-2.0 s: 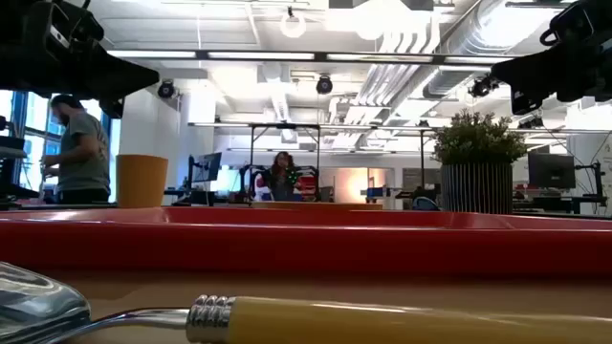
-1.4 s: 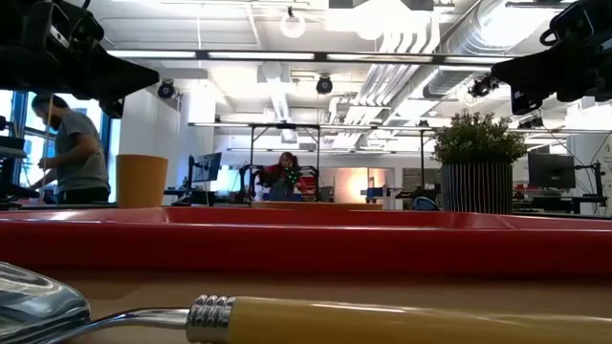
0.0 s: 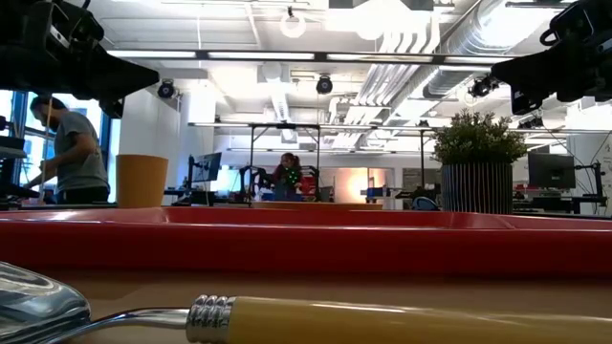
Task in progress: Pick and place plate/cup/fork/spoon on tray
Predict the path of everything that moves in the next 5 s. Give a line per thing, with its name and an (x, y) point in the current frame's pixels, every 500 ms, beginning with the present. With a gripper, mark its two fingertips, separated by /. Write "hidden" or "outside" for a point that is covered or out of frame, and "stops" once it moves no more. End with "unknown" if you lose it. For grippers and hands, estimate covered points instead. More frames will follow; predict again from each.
red tray: (308, 241) (308, 241) (308, 241) (308, 241) (308, 241) (308, 241) (308, 241) (308, 241) (308, 241) (308, 241) (307, 254)
robot's left gripper: (159, 79)/(158, 78) (159, 79)/(158, 78) (160, 59)/(160, 59) (165, 68)/(165, 68) (165, 81)/(165, 81) (174, 87)/(174, 86) (227, 122)/(235, 118) (273, 171)/(283, 168) (266, 197)/(276, 196) (253, 199)/(262, 201) (261, 210)/(263, 211)
robot's right gripper: (494, 71)/(494, 71) (494, 71)/(494, 71) (487, 62)/(487, 62) (482, 95)/(482, 95) (480, 88)/(480, 88) (459, 125)/(463, 129) (452, 140)/(463, 148) (443, 134)/(454, 142) (446, 144)/(457, 151) stops

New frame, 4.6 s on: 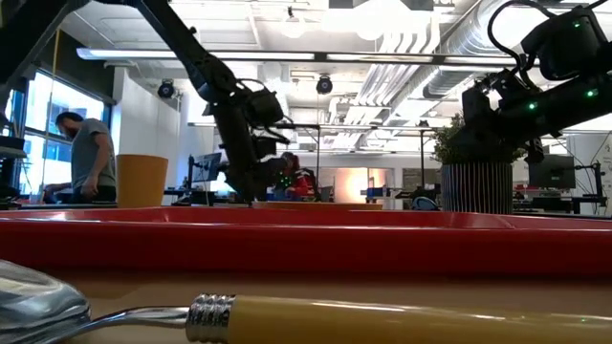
orange plate: (318, 207) (318, 194) (321, 182) (331, 172) (339, 178) (337, 208) (331, 214) (334, 214) (340, 214) (339, 213) (328, 212)
metal spoon with tan handle: (296, 319) (307, 321) (314, 322) (313, 323) (310, 325) stops
red tray: (308, 241) (307, 257) (306, 267) (306, 267) (306, 263) (306, 255) (306, 252) (306, 252) (306, 252) (307, 247) (308, 237)
robot's left gripper: (253, 206)/(263, 207) (264, 206)/(264, 206) (288, 134)/(288, 134) (290, 199)/(290, 199) (298, 230)/(300, 229) (304, 204)/(307, 201) (290, 207)/(293, 205) (295, 188)/(297, 185) (282, 202)/(283, 202) (281, 220)/(281, 220) (290, 202)/(290, 202)
robot's right gripper: (446, 143)/(458, 150) (441, 136)/(452, 145) (436, 127)/(443, 137) stops

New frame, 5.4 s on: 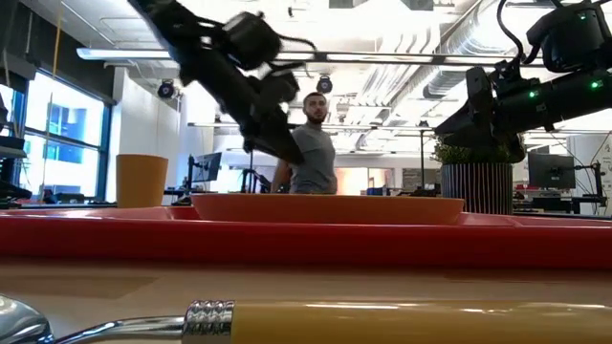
robot's left gripper: (301, 163)/(301, 163) (257, 118)/(257, 118) (229, 100)/(230, 99) (197, 110)/(201, 108) (165, 113)/(168, 110) (156, 122)/(159, 118) (151, 137)/(152, 133) (158, 110)/(161, 107) (151, 123)/(155, 122) (147, 126)/(157, 126) (141, 154)/(155, 154)
robot's right gripper: (434, 130)/(442, 140) (408, 121)/(415, 132) (358, 126)/(366, 136) (312, 131)/(322, 140) (242, 129)/(262, 141) (244, 150)/(265, 157) (259, 142)/(283, 149) (290, 147)/(314, 150) (346, 165)/(367, 157) (371, 206)/(391, 200) (363, 145)/(370, 161)

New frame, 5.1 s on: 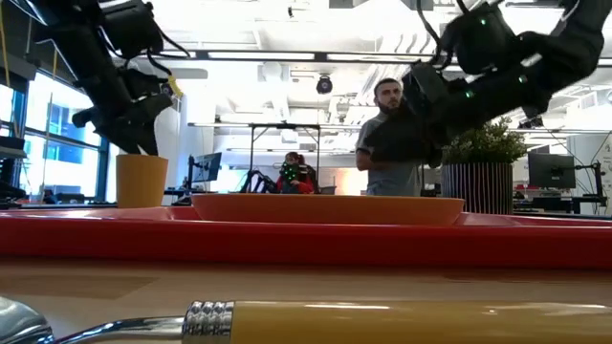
orange cup: (142, 182) (142, 182) (142, 182) (142, 182) (142, 182) (142, 182) (142, 182) (142, 182) (142, 182) (183, 162) (202, 170)
robot's left gripper: (141, 156)/(155, 156) (153, 150)/(167, 148) (155, 148)/(170, 147) (155, 148)/(169, 147) (152, 143)/(166, 144) (155, 145)/(169, 145) (152, 141)/(163, 136) (128, 152)/(139, 152) (133, 176)/(139, 176) (184, 141)/(184, 141) (199, 162)/(199, 161)
robot's right gripper: (364, 144)/(370, 159) (362, 140)/(366, 153) (365, 147)/(369, 158) (364, 159)/(370, 170) (352, 174)/(360, 183) (340, 188)/(348, 198) (337, 184)/(346, 194) (338, 185)/(346, 194) (338, 185)/(347, 195) (345, 192)/(353, 202) (347, 166)/(357, 176)

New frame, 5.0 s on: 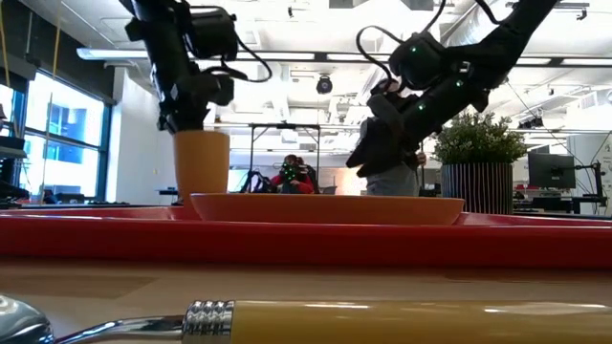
orange cup: (202, 170) (200, 182) stops
metal spoon with tan handle: (306, 324) (306, 324) (306, 324) (306, 324) (306, 324) (307, 313) (310, 286) (314, 259) (354, 212) (451, 136) (503, 155)
robot's left gripper: (199, 162)/(199, 161) (198, 168)/(200, 167) (196, 106)/(202, 101) (182, 78)/(178, 64) (155, 68)/(145, 51) (140, 102)/(128, 87) (132, 88)/(116, 68) (143, 98)/(132, 83) (151, 80)/(140, 62) (147, 39)/(130, 11) (152, 40)/(137, 14)
robot's right gripper: (347, 166)/(357, 176) (337, 152)/(348, 166) (334, 120)/(348, 139) (276, 99)/(295, 122) (145, 148)/(203, 175) outside/(184, 317) outside (226, 335)/(237, 327) (224, 191)/(229, 192) (390, 67)/(392, 69) (451, 146)/(454, 147)

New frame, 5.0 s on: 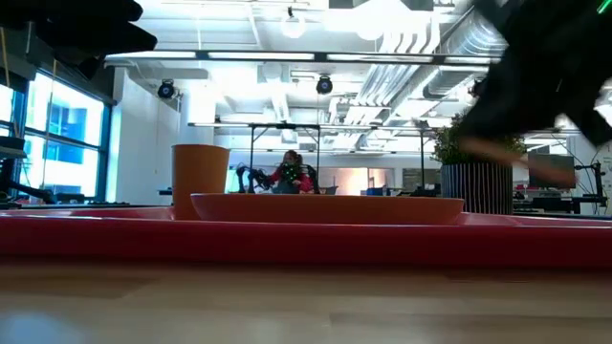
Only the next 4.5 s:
metal spoon with tan handle: (503, 155) (507, 221) (495, 226) stops
robot's left gripper: (152, 40)/(137, 14) (151, 68)/(139, 49) (115, 92)/(96, 72) outside outside outside outside outside outside outside
robot's right gripper: (451, 146)/(454, 147) (487, 224)/(494, 227) (451, 193)/(474, 200) (403, 106)/(425, 124) (403, 89)/(424, 112) (409, 74)/(429, 99) (410, 104)/(430, 124) (403, 105)/(423, 124) stops

